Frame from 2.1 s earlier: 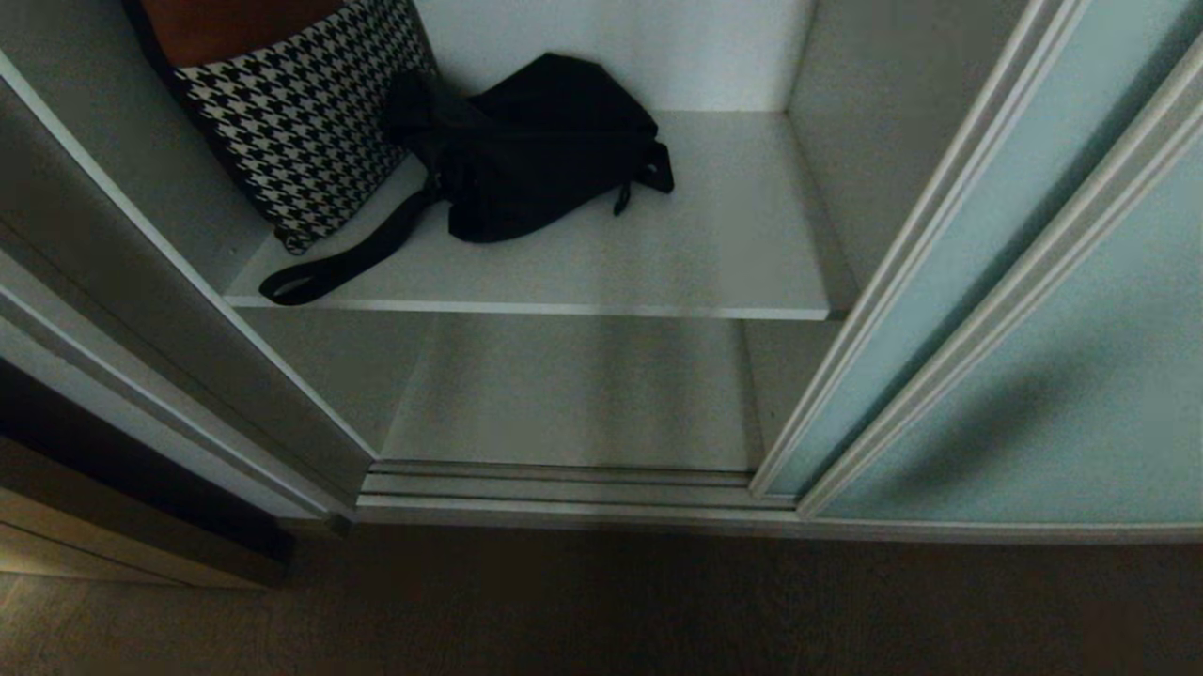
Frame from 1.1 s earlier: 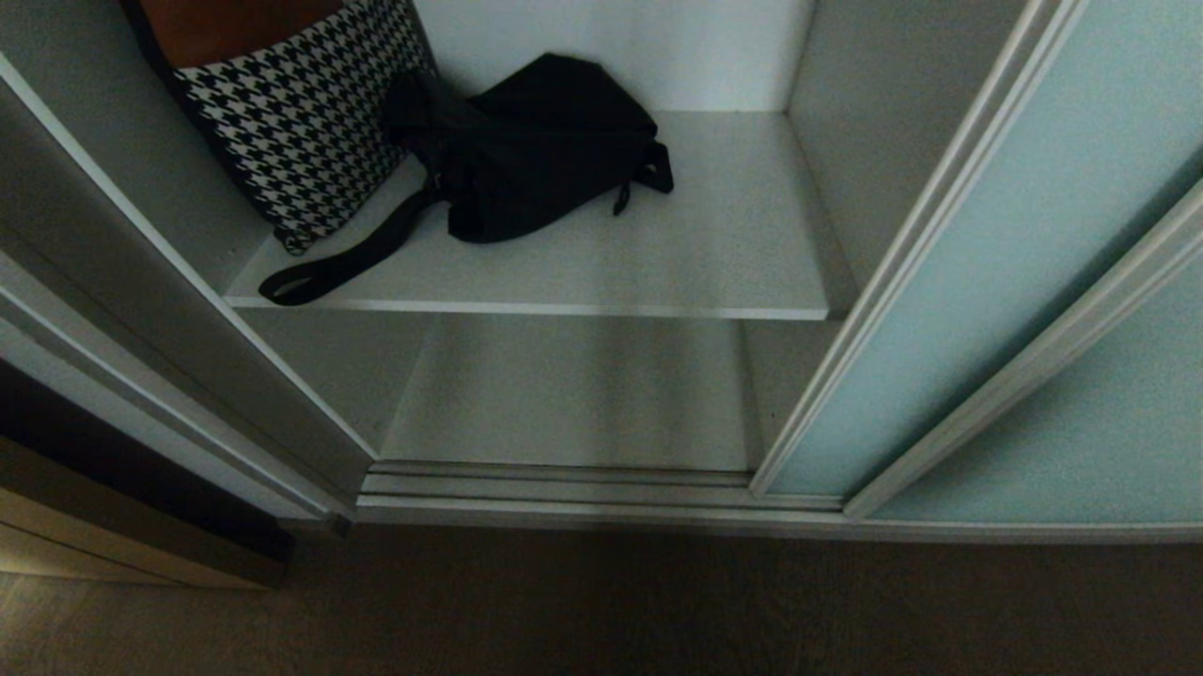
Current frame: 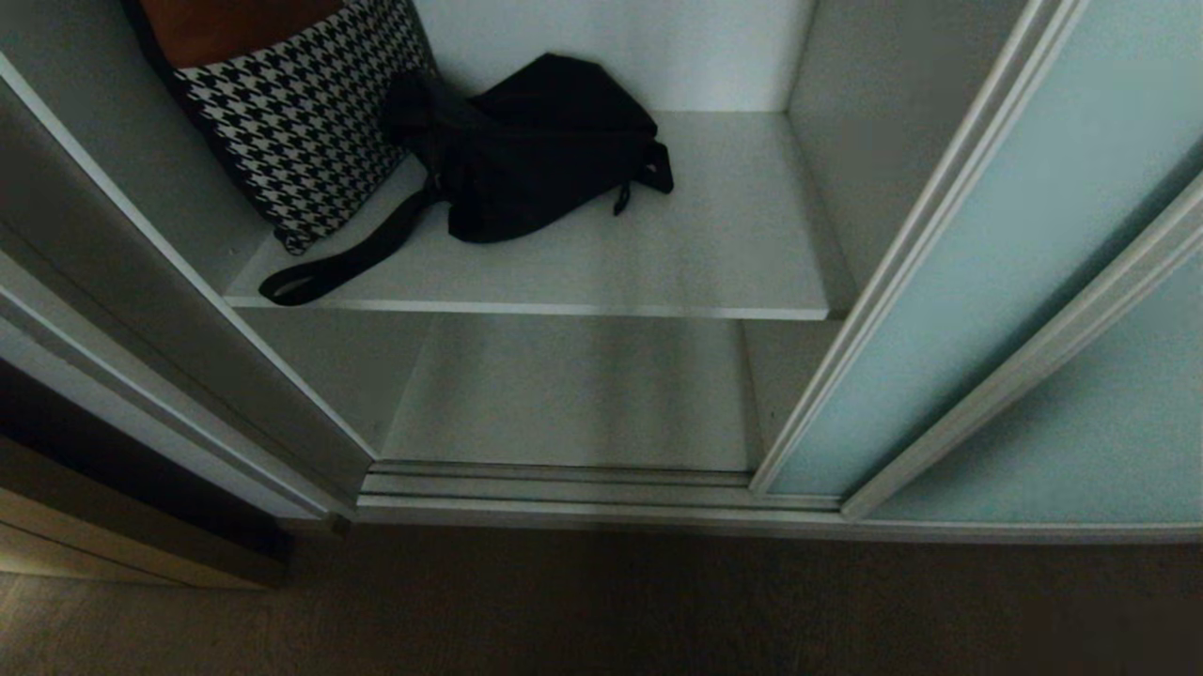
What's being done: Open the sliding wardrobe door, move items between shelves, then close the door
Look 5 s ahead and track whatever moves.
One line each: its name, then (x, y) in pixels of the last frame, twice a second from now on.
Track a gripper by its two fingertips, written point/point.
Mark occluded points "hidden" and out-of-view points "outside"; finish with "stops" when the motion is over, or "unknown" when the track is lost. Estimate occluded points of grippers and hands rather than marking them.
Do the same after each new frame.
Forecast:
black sling bag: (517, 158) (515, 170) (512, 179) stops
light blue sliding wardrobe door: (1083, 406) (1085, 430) (1087, 451) stops
left gripper: outside outside outside outside outside outside (398, 194)/(349, 244) (446, 191)/(392, 247) (489, 174)/(441, 229) (516, 181)/(467, 230) (542, 186)/(491, 233)

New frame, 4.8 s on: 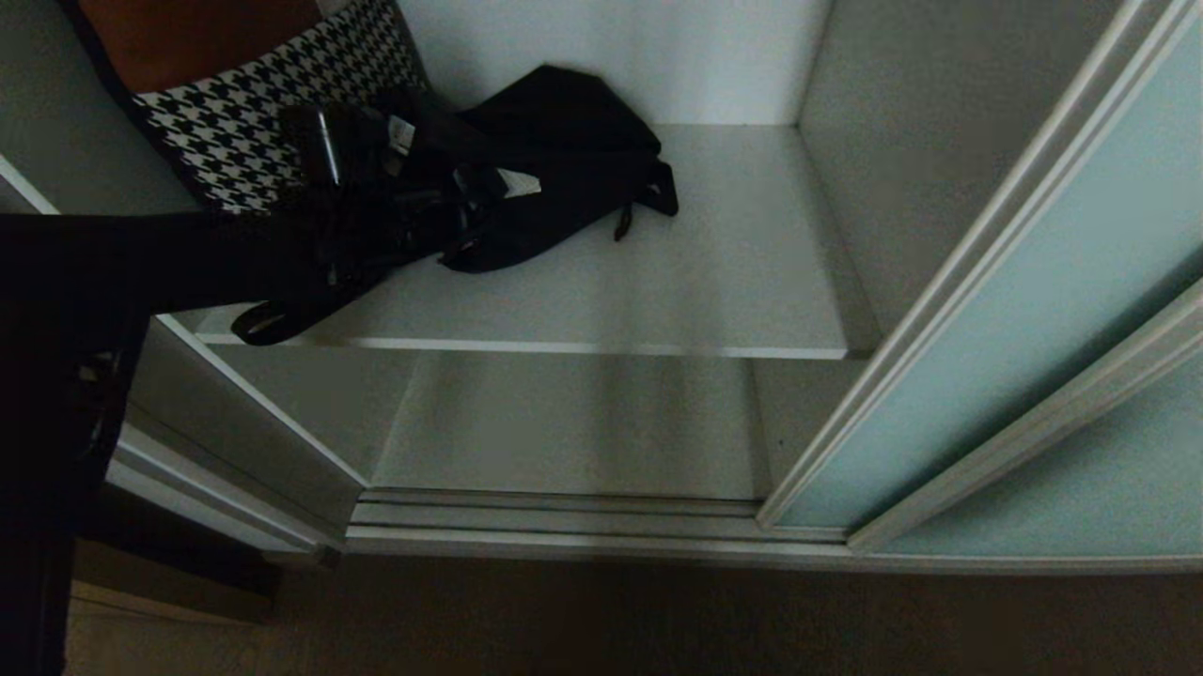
black sling bag: (511, 182) (511, 182) (511, 182) (512, 184) (495, 200) (420, 260) (303, 378) (254, 559) (263, 635) (281, 651) (293, 660)
left gripper: (539, 186)/(489, 235) (545, 186)/(496, 231) (532, 204)/(511, 218) (535, 184)/(522, 194) (518, 122)/(507, 135) (403, 93)/(391, 112) (200, 164)/(189, 190) (94, 461)/(87, 486) (41, 653)/(34, 672) outside outside

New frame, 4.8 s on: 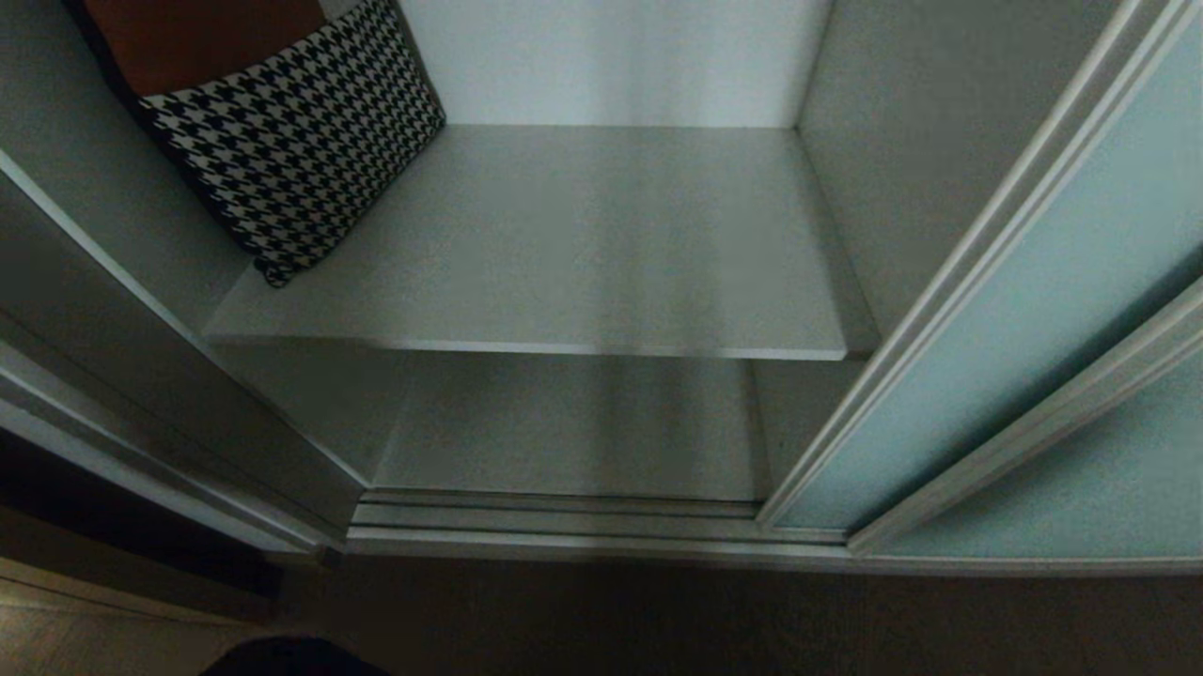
black sling bag: (291, 661) (296, 660) (273, 658) (256, 654) (240, 642) (252, 625) (273, 627) (274, 632) (288, 593) (327, 550) (362, 527)
left gripper: outside outside outside outside outside outside outside outside (256, 665)/(250, 674) (302, 601)/(297, 612) (362, 537)/(357, 549)

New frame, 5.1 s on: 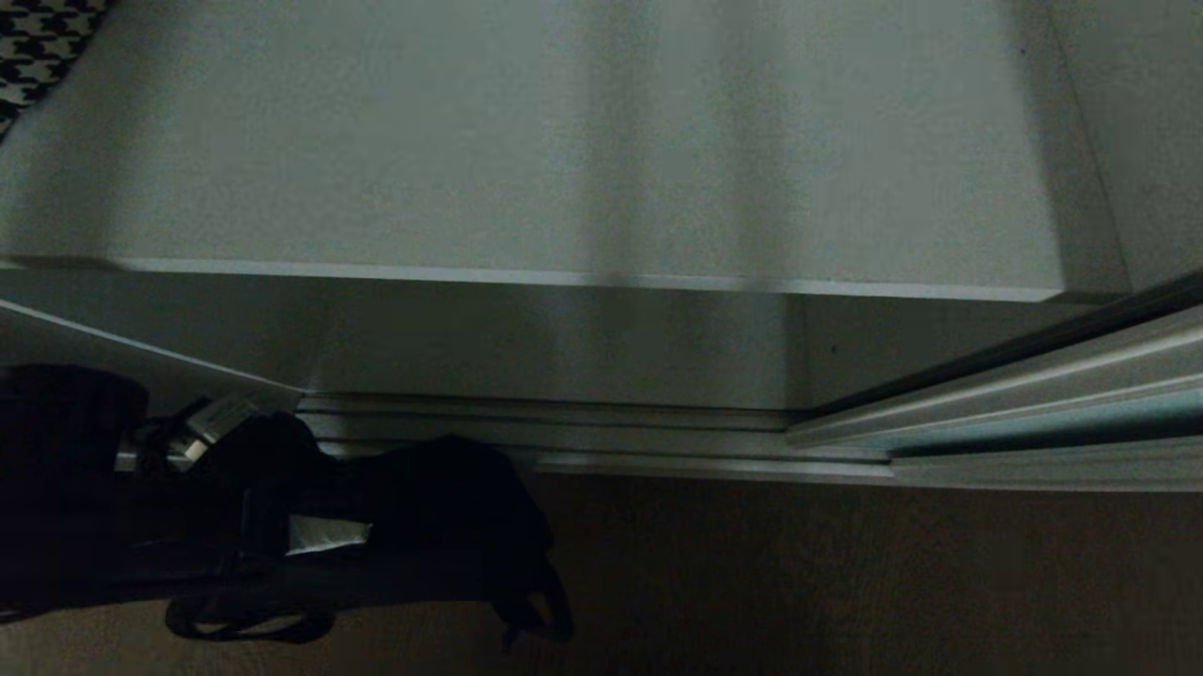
black sling bag: (365, 526) (393, 514) (429, 477) (446, 398) (457, 366) (460, 344) (447, 319) (422, 301) (404, 289) stops
left gripper: (370, 531)/(365, 543) (407, 445)/(401, 460) (455, 392)/(447, 406) (472, 293)/(464, 306) (487, 242)/(479, 255) (491, 215)/(484, 228) (485, 199)/(477, 212) (467, 191)/(459, 204) (453, 192)/(445, 205) (450, 183)/(445, 225) (455, 195)/(445, 242)

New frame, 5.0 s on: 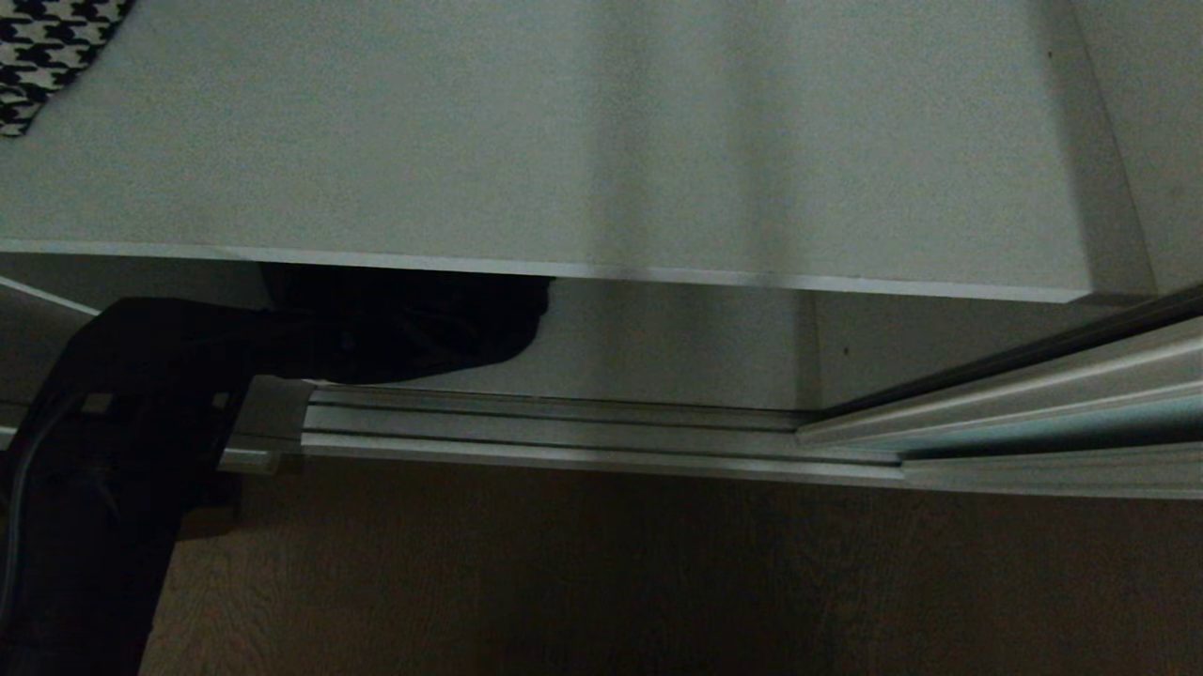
black sling bag: (408, 297) (408, 297) (408, 297) (408, 297) (408, 297) (408, 297) (408, 297) (408, 297) (408, 297) (408, 297) (418, 244)
light blue sliding wardrobe door: (1086, 473) (1086, 473) (1086, 473) (1086, 473) (1086, 473) (1086, 473) (1086, 473) (1086, 473) (1086, 473) (1086, 473) (1091, 411)
left gripper: (455, 195)/(445, 242) (457, 207)/(445, 255) (460, 219)/(445, 267) (462, 230)/(444, 277) (465, 241)/(442, 287) (470, 259)/(441, 303) (477, 282)/(440, 323) (467, 273)/(435, 316) (463, 276)/(431, 319) (461, 275)/(429, 319) (458, 267)/(426, 313)

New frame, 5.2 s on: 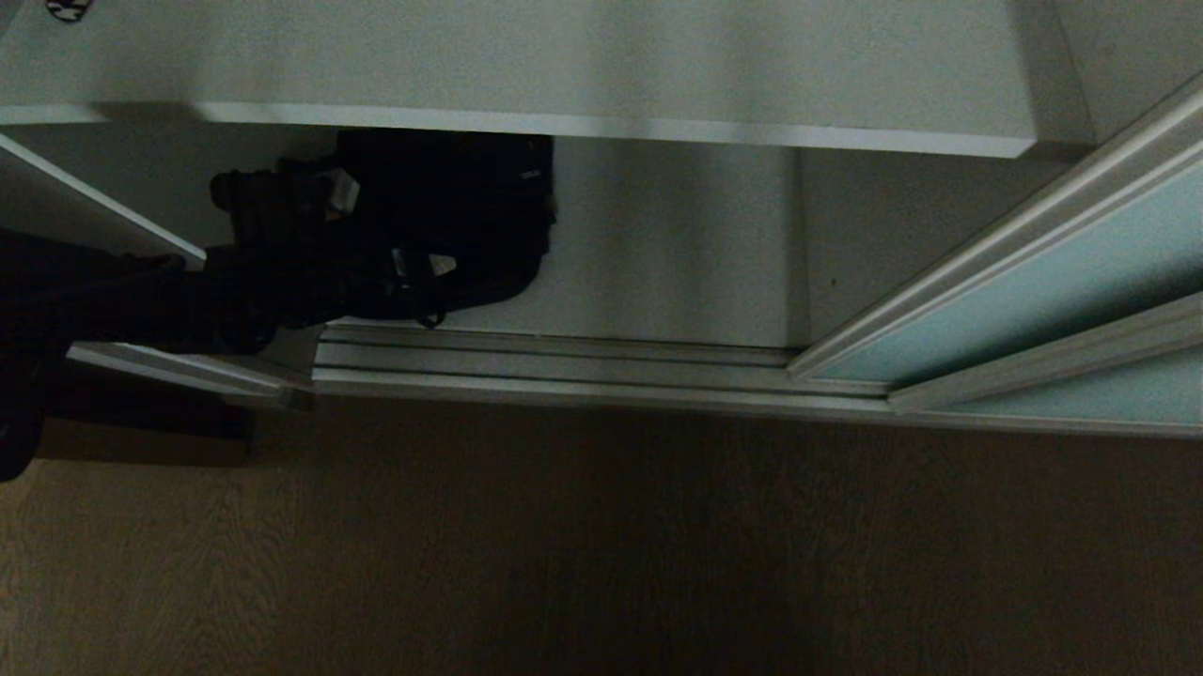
black sling bag: (423, 218) (423, 218) (423, 218) (423, 218) (423, 218) (423, 218) (423, 218) (429, 230) (446, 266) (461, 304) (472, 332)
left gripper: (457, 263)/(425, 310) (407, 270)/(379, 319) (358, 277)/(333, 327) (157, 358)/(128, 443) (60, 653)/(19, 674) outside outside outside outside outside outside

